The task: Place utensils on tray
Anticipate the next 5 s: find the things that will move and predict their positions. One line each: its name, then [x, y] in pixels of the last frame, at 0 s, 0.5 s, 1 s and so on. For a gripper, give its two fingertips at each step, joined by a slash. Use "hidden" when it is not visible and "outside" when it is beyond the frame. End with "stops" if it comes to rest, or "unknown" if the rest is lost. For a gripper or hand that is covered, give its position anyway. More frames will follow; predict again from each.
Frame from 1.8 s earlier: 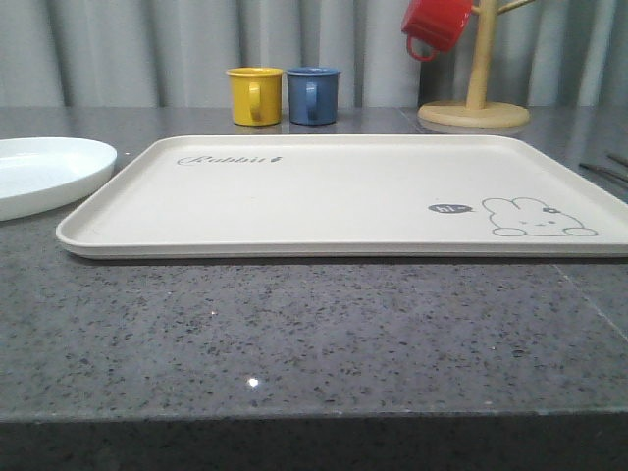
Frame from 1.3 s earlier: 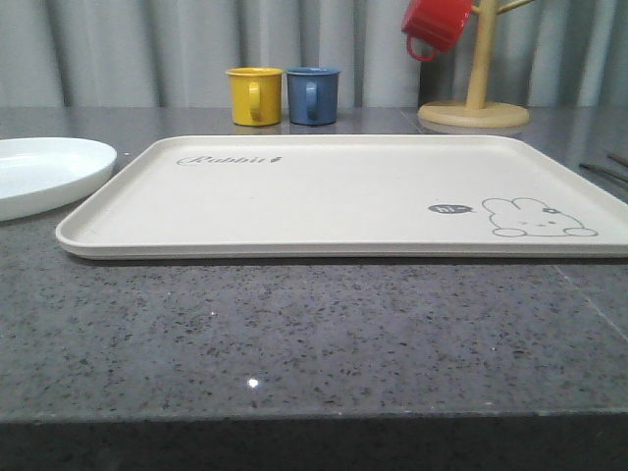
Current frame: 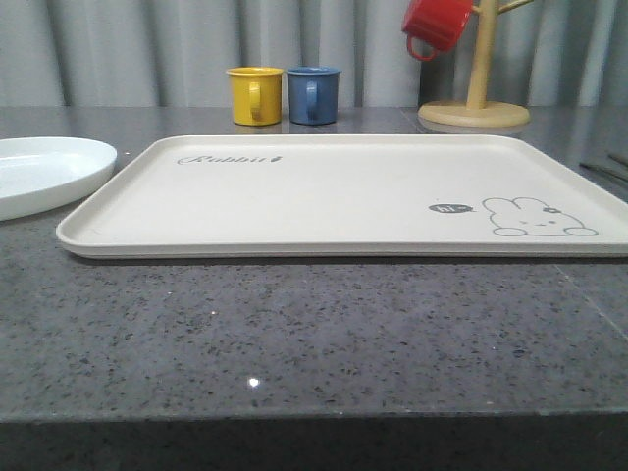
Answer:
white plate: [4, 178] [4, 178] [4, 178] [7, 178] [59, 107] [223, 137] [240, 177] [241, 193] stops
robot's left gripper: outside outside outside outside outside [153, 103]/[155, 103] [154, 153]/[174, 147] outside outside outside outside

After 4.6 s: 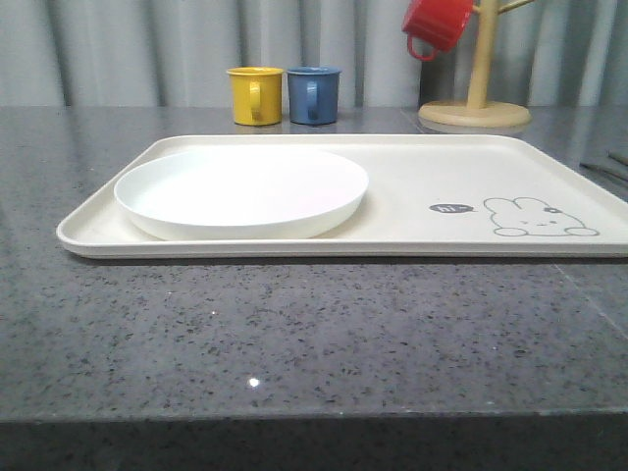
metal fork: [624, 181] [624, 181] [624, 181] [621, 183] [567, 159] [481, 118] [434, 183] [402, 189] [394, 190] stops
robot's right gripper: outside outside outside outside outside [502, 72]/[509, 72] [414, 170]/[421, 171] [401, 152]/[433, 156] [623, 87]/outside outside outside

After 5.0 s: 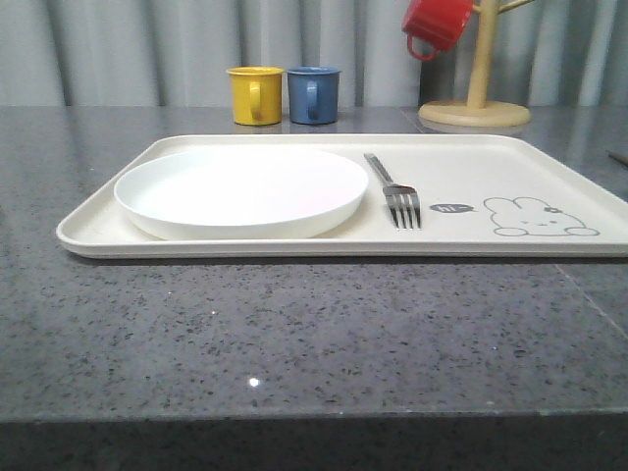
pair of metal chopsticks: [625, 162] [604, 152] [562, 165] [519, 178] [477, 190] stops
robot's right gripper: outside outside [496, 186]/[514, 189] [480, 165]/[519, 172] outside outside outside outside outside [536, 164]/[544, 166] [530, 169]/[553, 175]

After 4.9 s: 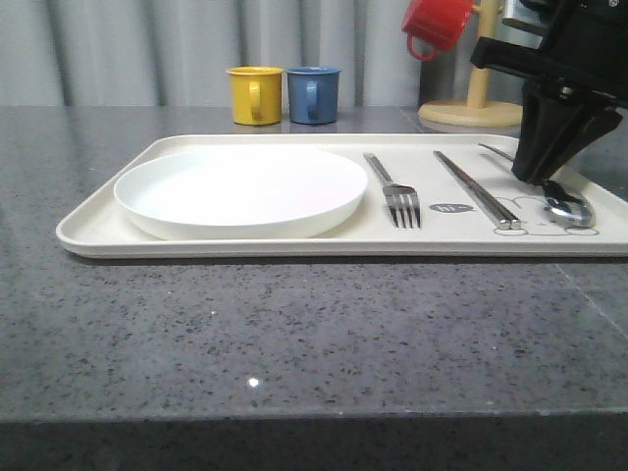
robot's right gripper: [534, 171]/[549, 175] [529, 154]/[558, 160] outside outside outside outside outside outside outside outside outside

